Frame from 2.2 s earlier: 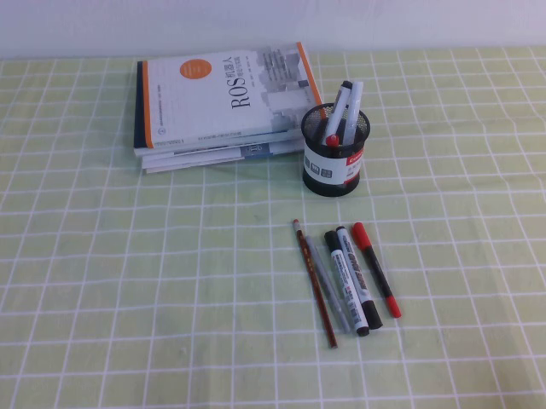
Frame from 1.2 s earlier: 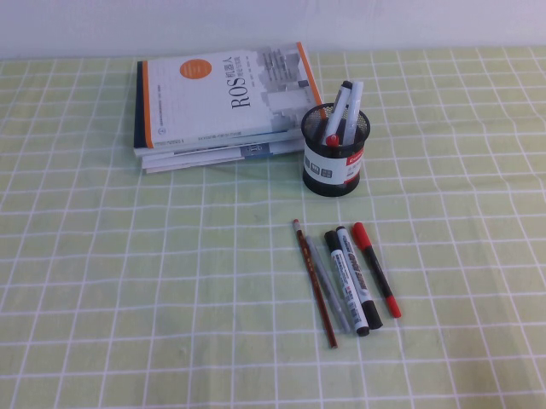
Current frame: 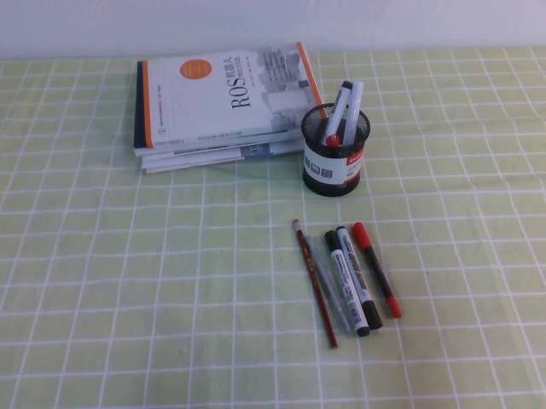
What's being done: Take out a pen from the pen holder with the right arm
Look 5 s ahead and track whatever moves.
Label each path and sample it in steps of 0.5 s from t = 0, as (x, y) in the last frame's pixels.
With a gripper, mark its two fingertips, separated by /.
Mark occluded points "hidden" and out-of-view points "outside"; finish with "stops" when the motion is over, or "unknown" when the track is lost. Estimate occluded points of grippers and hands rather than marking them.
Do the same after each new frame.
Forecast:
red retractable pen: (332, 156) (332, 156) (332, 156) (332, 156) (332, 156) (332, 156) (332, 156) (330, 153) (327, 144) (323, 136) (351, 101)
black mesh pen holder: (334, 150) (334, 150) (334, 150) (334, 150) (334, 150) (334, 150) (334, 150) (333, 150) (328, 151) (324, 152) (323, 152)
white marker with black end: (333, 126) (333, 126) (333, 126) (333, 126) (333, 126) (333, 126) (333, 126) (329, 126) (319, 127) (310, 128) (306, 128)
white pen: (351, 127) (351, 127) (351, 127) (351, 127) (351, 127) (351, 127) (351, 127) (347, 127) (337, 127) (327, 128) (324, 128)
black robot gripper: outside outside (368, 171)/(404, 153) (327, 175)/(363, 152) (322, 160)/(355, 139) (317, 144)/(346, 126) (315, 139)/(344, 122) (316, 131)/(343, 117) (322, 117)/(343, 106) (327, 102)/(343, 96) (351, 65)/(366, 59)

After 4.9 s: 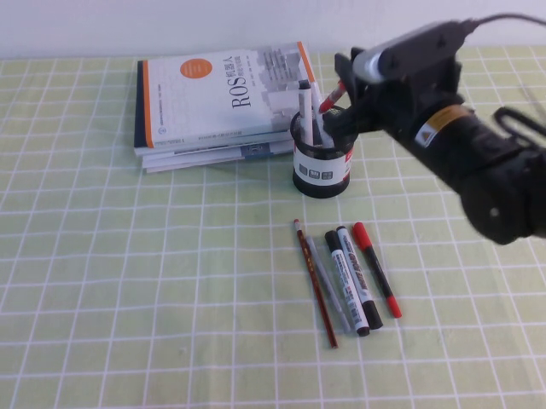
red retractable pen: (340, 89) (395, 152) (406, 274) (407, 264) (402, 259) (393, 258) (393, 260) (395, 263) stops
black robot gripper: (340, 58)/(355, 52) (395, 94)/(411, 88) (401, 222)/(421, 222) (395, 219)/(415, 215) (385, 218)/(405, 212) (372, 218)/(392, 211) (383, 217)/(409, 213) (401, 215)/(433, 216) (434, 232)/(467, 233) (490, 279)/(515, 273) (524, 307)/(544, 297)

